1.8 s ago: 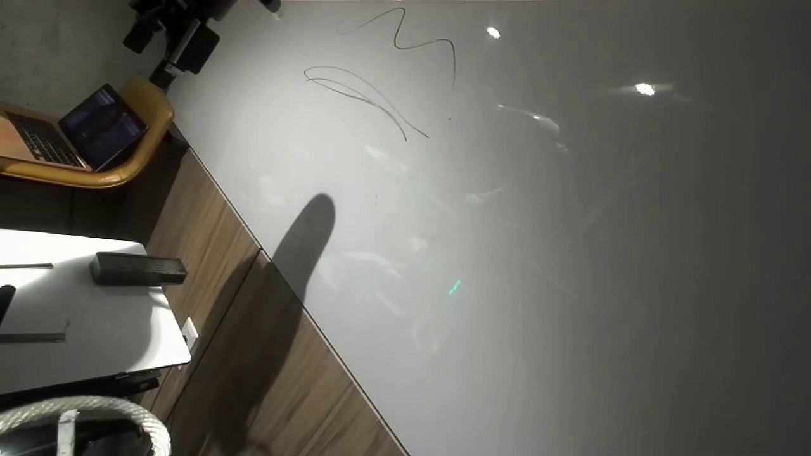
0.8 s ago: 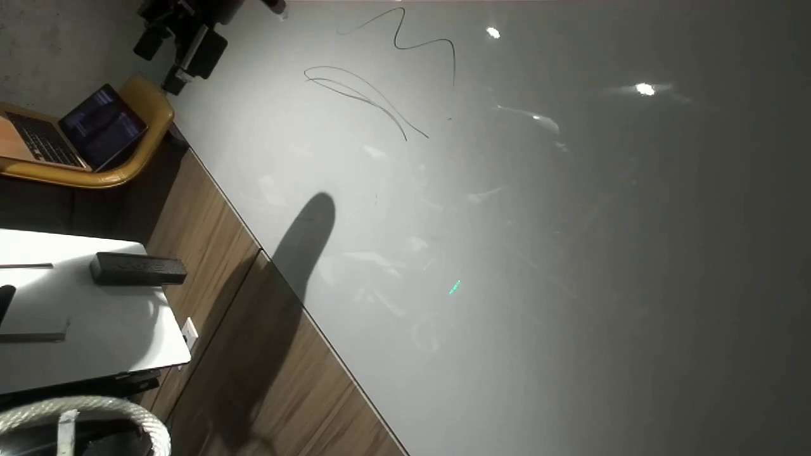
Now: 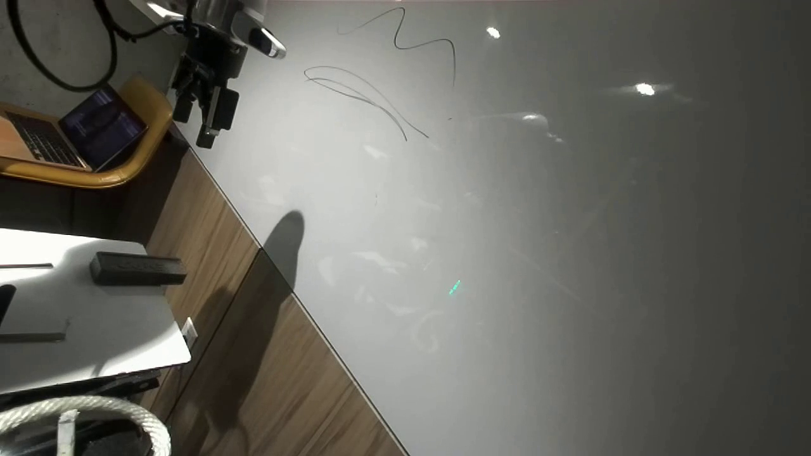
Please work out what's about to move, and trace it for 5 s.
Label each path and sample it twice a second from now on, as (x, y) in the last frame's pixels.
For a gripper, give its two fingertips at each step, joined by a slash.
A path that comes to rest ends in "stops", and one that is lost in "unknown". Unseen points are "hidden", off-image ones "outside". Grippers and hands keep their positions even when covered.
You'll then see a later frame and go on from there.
gripper: (203, 147)/(180, 124) (154, 190)/(139, 165) (158, 229)/(147, 202) (140, 247)/(129, 218) (132, 262)/(120, 232) (139, 275)/(125, 245) (140, 278)/(126, 248) (142, 279)/(125, 251) (143, 279)/(127, 252) (136, 278)/(126, 259) (136, 277)/(120, 249)

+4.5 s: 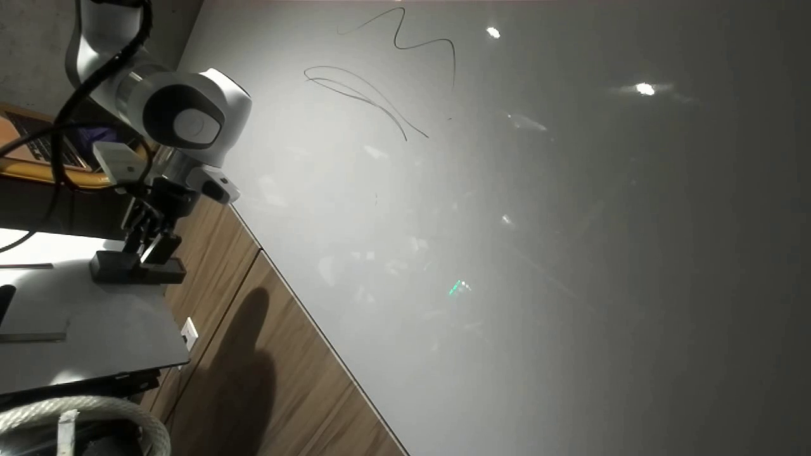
black whiteboard eraser: (138, 270) (138, 270) (138, 270) (138, 269) (137, 269) (136, 269) (136, 270) (136, 270) (139, 264) (144, 257) (149, 249)
gripper: (136, 278)/(126, 260) (137, 277)/(121, 249) (128, 275)/(112, 248) (121, 273)/(112, 257) (120, 273)/(112, 257) (123, 273)/(108, 247) (124, 272)/(108, 245) (127, 275)/(109, 248) (127, 277)/(111, 253) (122, 277)/(111, 261) (132, 261)/(121, 246)

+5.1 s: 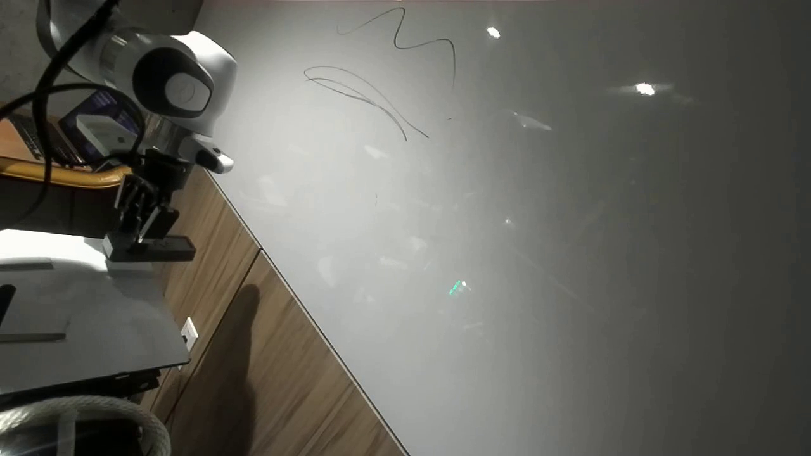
black whiteboard eraser: (150, 248) (198, 174) (253, 101) (297, 43) (316, 19) (331, 14) (343, 11) (353, 10) (339, 29) (326, 47) (365, 46)
gripper: (136, 255)/(124, 240) (178, 184)/(162, 173) (254, 102)/(236, 96) (302, 47)/(284, 44) (311, 15)/(293, 13) (342, 7)/(324, 7) outside (362, 7)/(344, 9) (343, 28)/(326, 28) (332, 48)/(316, 48) (369, 46)/(352, 48)

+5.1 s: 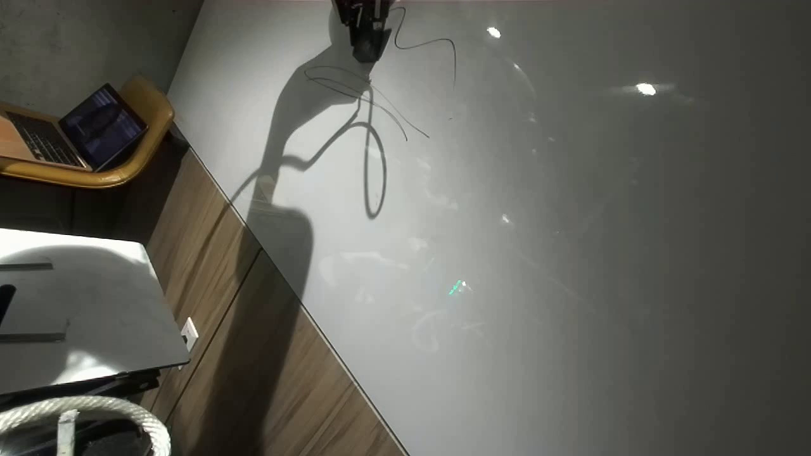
black whiteboard eraser: (370, 46) (410, 42) (415, 47) (418, 52) (432, 71) (423, 111) (413, 117) (435, 91) (465, 56) (448, 52) (411, 65)
gripper: (377, 45)/(359, 47) (418, 39)/(399, 43) (423, 43)/(403, 48) (424, 49)/(405, 54) (435, 69)/(417, 70) (430, 121)/(411, 117) (413, 126)/(395, 123) (459, 71)/(436, 73) (498, 31)/(472, 37) (454, 54)/(432, 58) (423, 63)/(402, 65)

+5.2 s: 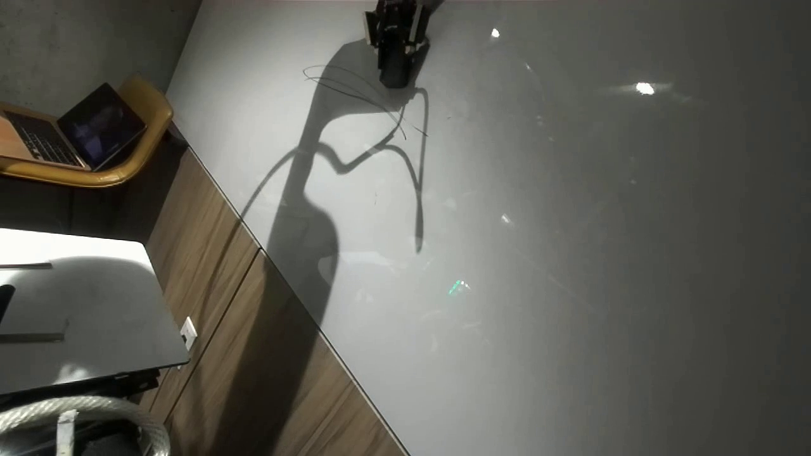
black whiteboard eraser: (398, 68) (339, 82) (309, 83) (294, 81) (294, 81) (321, 80) (364, 95) (395, 139) (395, 124) (393, 104) (367, 91)
gripper: (403, 71)/(383, 72) (331, 91)/(314, 89) (316, 87)/(299, 85) (295, 87)/(279, 84) (296, 88)/(280, 86) (325, 82)/(308, 81) (379, 94)/(361, 96) (403, 143)/(384, 143) (415, 138)/(396, 138) (407, 103)/(388, 104) (377, 97)/(360, 98)

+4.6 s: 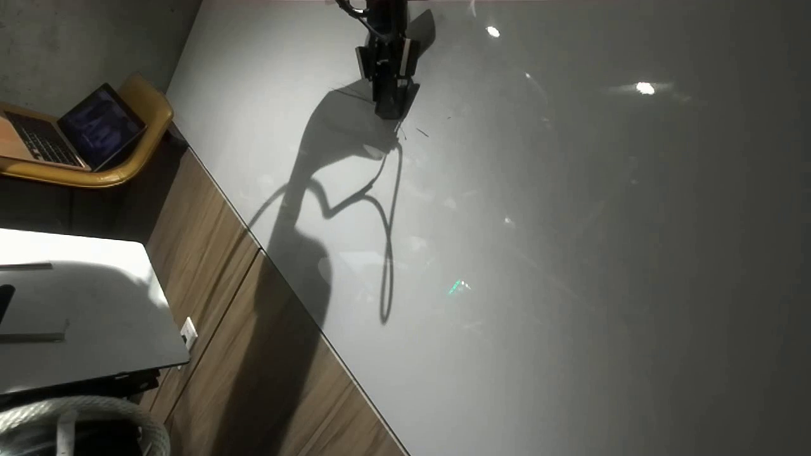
black whiteboard eraser: (393, 100) (360, 89) (334, 79) (345, 83) (361, 98) (390, 142) (411, 171) (409, 157) (407, 142) (424, 132) (443, 122)
gripper: (399, 102)/(381, 103) (371, 94)/(354, 95) (333, 82)/(317, 82) (329, 82)/(313, 82) (376, 96)/(358, 98) (411, 167)/(393, 166) (422, 166)/(404, 165) (426, 123)/(409, 120) (410, 146)/(394, 141) (408, 148)/(392, 143) (429, 134)/(411, 130)

